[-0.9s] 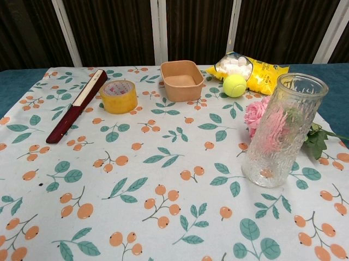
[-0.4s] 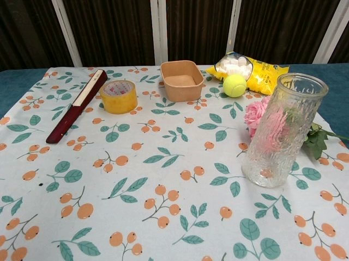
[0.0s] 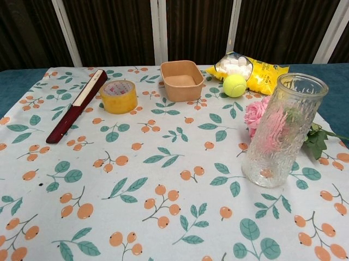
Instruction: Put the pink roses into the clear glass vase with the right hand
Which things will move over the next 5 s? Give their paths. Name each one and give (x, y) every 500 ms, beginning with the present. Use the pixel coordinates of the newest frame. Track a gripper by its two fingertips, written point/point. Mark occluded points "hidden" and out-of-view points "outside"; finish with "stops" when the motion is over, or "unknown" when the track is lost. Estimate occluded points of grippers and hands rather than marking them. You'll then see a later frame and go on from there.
pink rose bouquet: (288, 127) (288, 127) (288, 127) (289, 128) (298, 130) (313, 101) (331, 47) hidden hidden (346, 46) (336, 19)
orange-tipped robot gripper: outside (341, 64)/(348, 117) (290, 87)/(305, 141) (286, 113)/(298, 149) (291, 137)/(296, 148) (303, 110)/(308, 119) (325, 53)/(329, 59) outside outside outside outside

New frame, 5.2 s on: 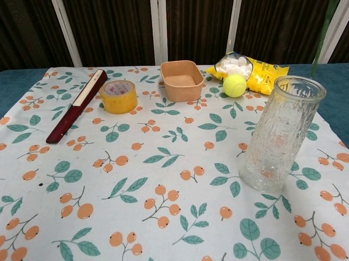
pink rose bouquet: (332, 8) (329, 8) (326, 11) (325, 15) (323, 23) (310, 26) (290, 28) (261, 38) (257, 43) (264, 40) (263, 40)

